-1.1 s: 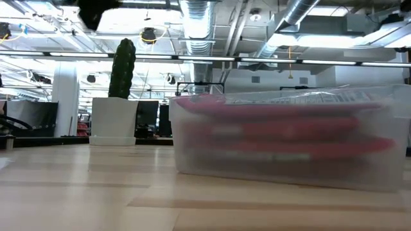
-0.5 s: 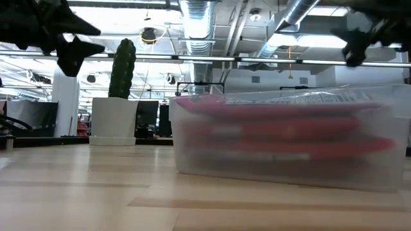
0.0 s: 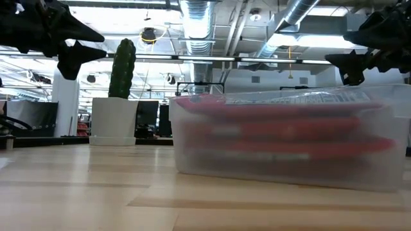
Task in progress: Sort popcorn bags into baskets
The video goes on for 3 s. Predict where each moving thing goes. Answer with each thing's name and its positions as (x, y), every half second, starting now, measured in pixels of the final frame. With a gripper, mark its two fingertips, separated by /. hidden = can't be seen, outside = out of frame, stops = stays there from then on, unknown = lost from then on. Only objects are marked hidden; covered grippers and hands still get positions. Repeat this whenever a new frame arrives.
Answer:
robot's left gripper: (107, 51)/(103, 39) (103, 68)/(100, 57) (95, 91)/(90, 84) stops

